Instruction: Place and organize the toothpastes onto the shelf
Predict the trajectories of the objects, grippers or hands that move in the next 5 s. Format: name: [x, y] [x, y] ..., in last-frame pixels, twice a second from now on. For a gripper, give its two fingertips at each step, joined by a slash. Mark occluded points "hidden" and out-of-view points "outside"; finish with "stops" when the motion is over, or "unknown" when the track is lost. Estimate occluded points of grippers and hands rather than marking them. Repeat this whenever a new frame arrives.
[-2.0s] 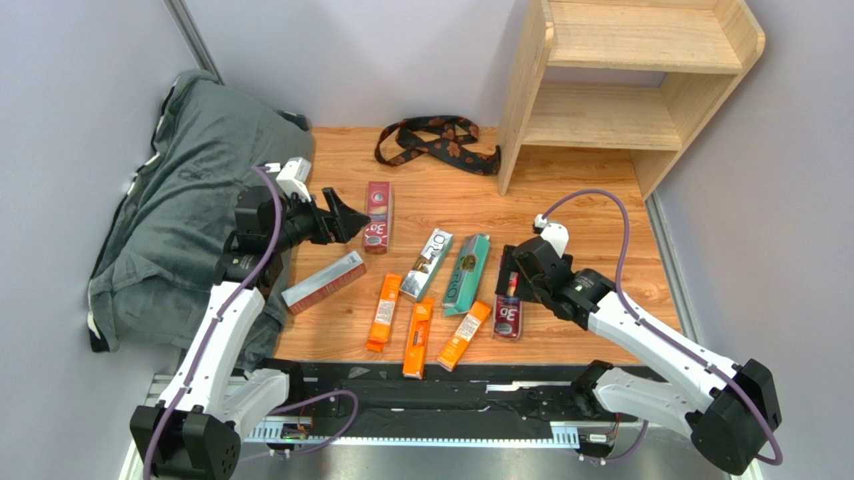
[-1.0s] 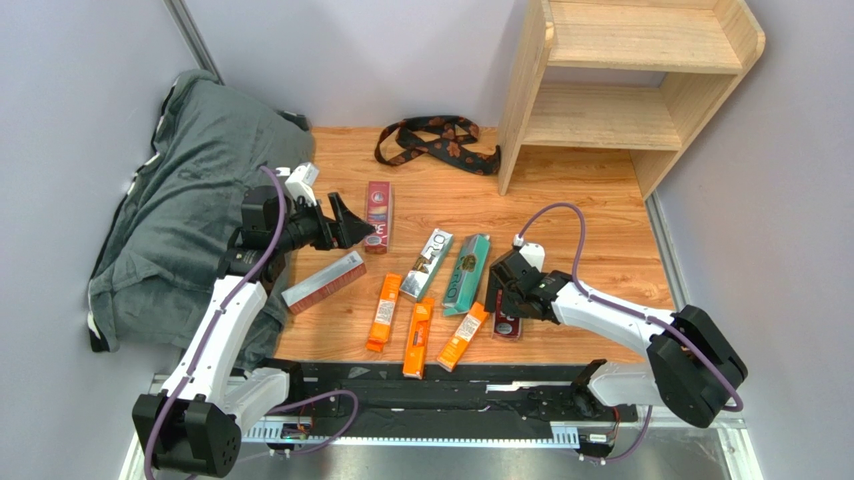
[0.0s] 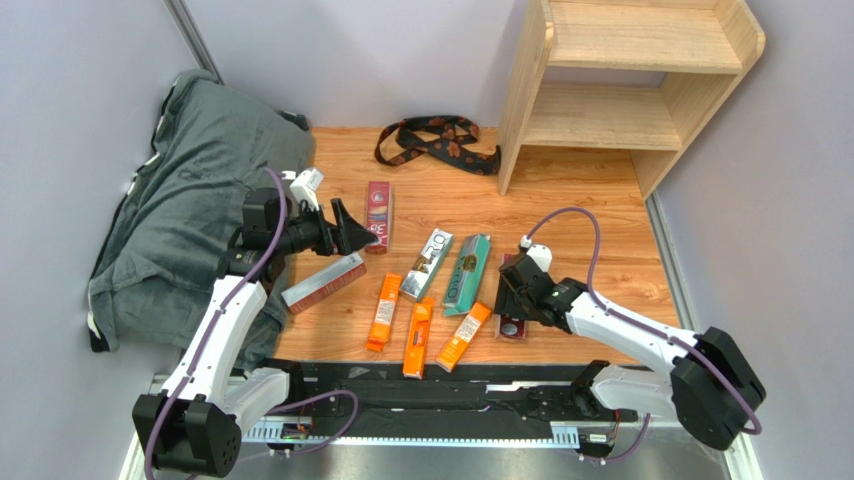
red 3D toothpaste box: [514, 296] [502, 288] [465, 286] [452, 283] [447, 286] [445, 285] [429, 278] [418, 274] [408, 265] [401, 265] [403, 256]
robot's left gripper: [352, 236]/[375, 236] [364, 241]/[384, 243] [389, 258]/[407, 261] [411, 267]/[428, 271] [423, 265]/[439, 265] [433, 265]/[439, 264] [419, 258]/[425, 258] [405, 255]/[411, 254] [393, 246]/[399, 244] [383, 245]/[389, 244] [386, 235]/[391, 234]
robot's right gripper: [497, 306]/[519, 309] [486, 301]/[509, 302] [450, 299]/[473, 295] [442, 299]/[465, 295] [431, 302]/[455, 297] [433, 301]/[455, 296] [429, 300]/[459, 294] [432, 303]/[467, 295] [427, 302]/[460, 294] [430, 309]/[452, 303] [426, 309]/[438, 304]

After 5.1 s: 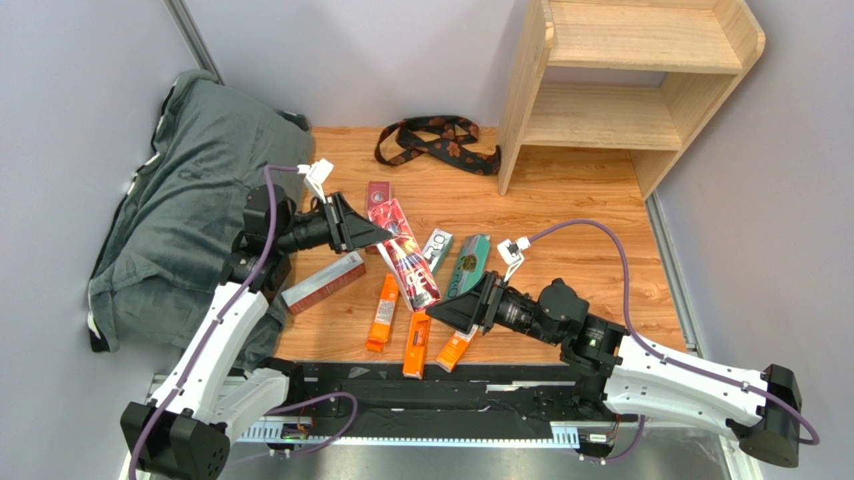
red 3D toothpaste box: [403, 255] [402, 250] [402, 248] [408, 250] [425, 249] [451, 238] [509, 188] [547, 159] [550, 133] [547, 116] [542, 105]
robot's left gripper: [386, 233]/[391, 232] [386, 228]/[389, 228] [387, 226]/[390, 226] [383, 231]/[393, 231] [352, 230]/[377, 228] [323, 238]/[356, 232] [331, 244]/[363, 240] stops
robot's right gripper: [426, 310]/[439, 306] [421, 301]/[434, 299] [420, 295]/[425, 293] [426, 297]/[430, 295] [441, 293]/[447, 292] [465, 270]/[473, 272] [517, 220]/[524, 226] [550, 190]/[556, 198] [553, 158]/[558, 166] [549, 132]/[552, 141] [541, 120]/[544, 129]

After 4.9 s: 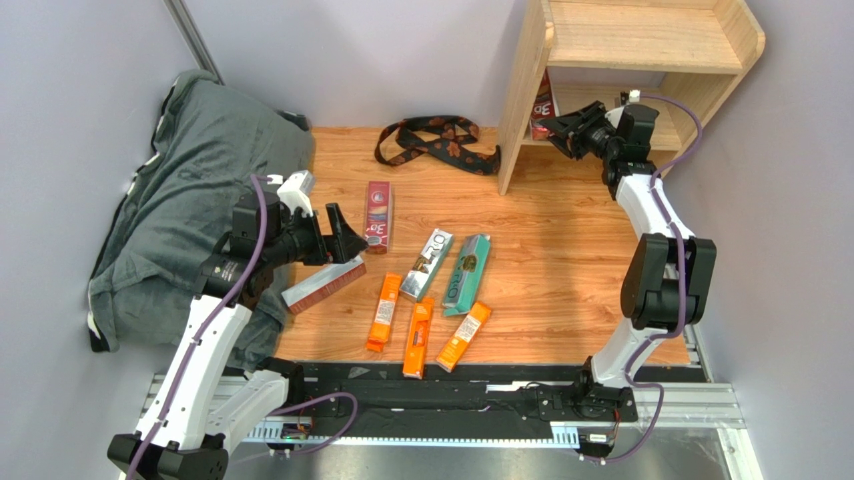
red 3D toothpaste box: [378, 217] [378, 217] [378, 217] [378, 217] [378, 217] [378, 217] [378, 217] [380, 217] [378, 220] [387, 205] [402, 203]
robot's left gripper: [335, 244]/[366, 243] [335, 244]/[366, 243] [334, 248]/[366, 247] [336, 254]/[367, 253] [342, 257]/[372, 255] [343, 254]/[374, 249] [360, 211]/[390, 204] [367, 212]/[398, 211] [371, 218]/[391, 218] [379, 210]/[397, 203] [400, 214]/[410, 200]
robot's right gripper: [543, 120]/[546, 129] [537, 126]/[540, 135] [527, 129]/[536, 152] [529, 139]/[540, 161] [542, 173]/[563, 190] [535, 220]/[562, 235] [521, 245]/[547, 257] [518, 247]/[543, 258] [516, 252]/[540, 262] [475, 258]/[504, 259] [415, 275]/[449, 267]

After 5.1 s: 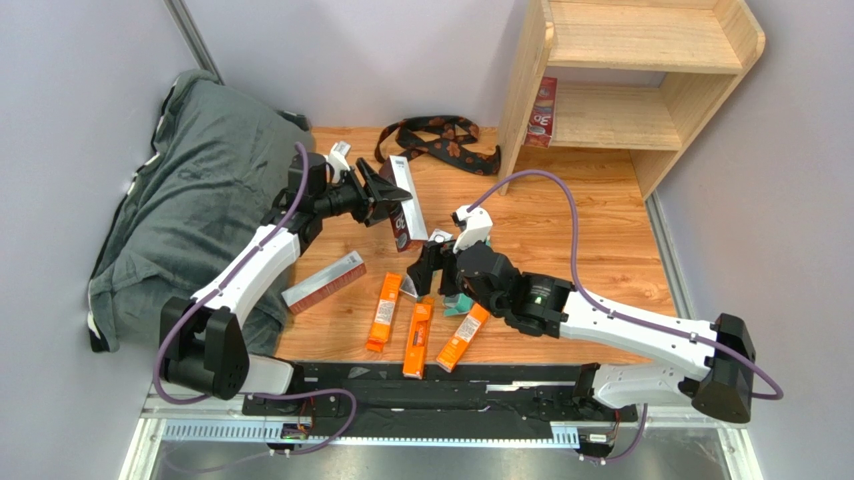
red 3D toothpaste box: [404, 203] [406, 201] [404, 203] [428, 205] [463, 204] [498, 196] [562, 169] [576, 142] [572, 118] [567, 104] [562, 105]
robot's left gripper: [401, 209]/[410, 195] [403, 208]/[411, 194] [403, 207]/[411, 194] [395, 212]/[410, 196] [342, 198]/[375, 194] [314, 206]/[351, 205] [316, 216]/[353, 216] [316, 219]/[353, 220] [315, 230]/[352, 232] stops
robot's right gripper: [410, 269]/[444, 262] [395, 252]/[428, 245] [402, 241]/[418, 240] [419, 238]/[435, 239] [460, 238]/[474, 241] [486, 238]/[499, 243] [549, 204]/[561, 212] [568, 168]/[576, 179] [565, 134]/[571, 145] [560, 121]/[563, 132] [560, 129]/[563, 139]

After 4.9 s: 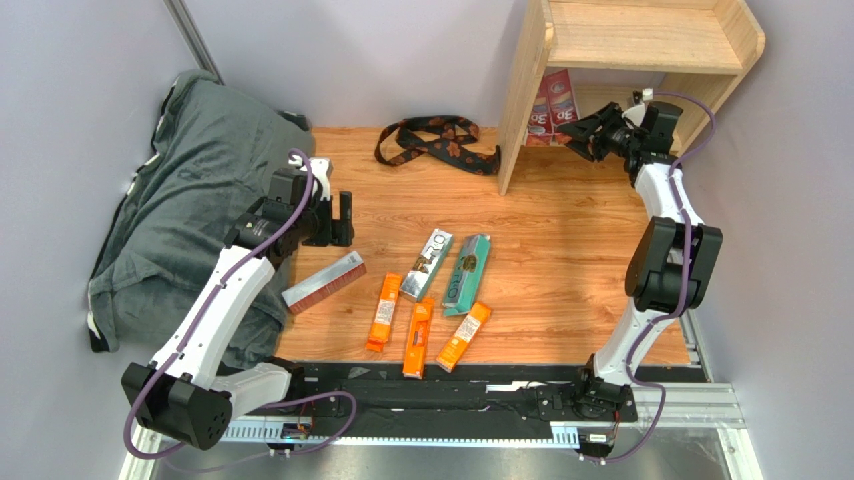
red 3D toothpaste box: [562, 104] [566, 111] [574, 119] [576, 121] [573, 116] [566, 109] stops
robot's left gripper: [317, 231]/[353, 233] [318, 231]/[354, 233] [319, 232]/[354, 234] [319, 233]/[355, 235] [319, 234]/[355, 236] [319, 234]/[355, 236] [318, 235]/[354, 238] [323, 253]/[358, 261] [325, 263]/[358, 272] [327, 273]/[353, 281] [339, 279]/[354, 285]
robot's right gripper: [560, 127]/[563, 137] [557, 133]/[563, 150] [568, 133]/[578, 154] [586, 126]/[593, 141] [583, 115]/[588, 128] [567, 102]/[572, 115] [582, 107]/[593, 128] [584, 160]/[600, 179] [557, 214]/[572, 231] [549, 232]/[564, 247] [542, 240]/[557, 254]

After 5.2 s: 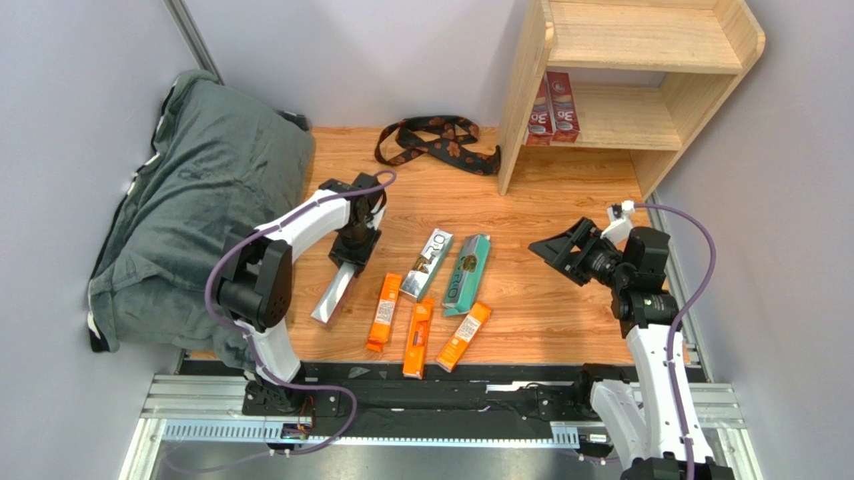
red and silver toothpaste box: [342, 283] [404, 222] [415, 194] [415, 183] [415, 187] [415, 190] [415, 192] [417, 196] [429, 203] [458, 214] [482, 227]
robot's left gripper: [344, 270]/[358, 275] [392, 202]/[404, 201] [412, 184]/[416, 176] [402, 168]/[402, 161] [403, 171]/[403, 164] [403, 174]/[403, 168] [402, 176]/[402, 169] [404, 179]/[404, 173] [394, 191]/[403, 180] [350, 190]/[383, 185] [313, 203]/[354, 198]
robot's right gripper: [530, 245]/[545, 258] [490, 249]/[504, 254] [445, 265]/[456, 265] [456, 247]/[462, 248] [445, 240]/[451, 242] [446, 234]/[450, 235] [442, 233]/[444, 233] [439, 231]/[440, 231] [451, 233]/[453, 233] [476, 242]/[480, 245] [504, 238]/[511, 243]

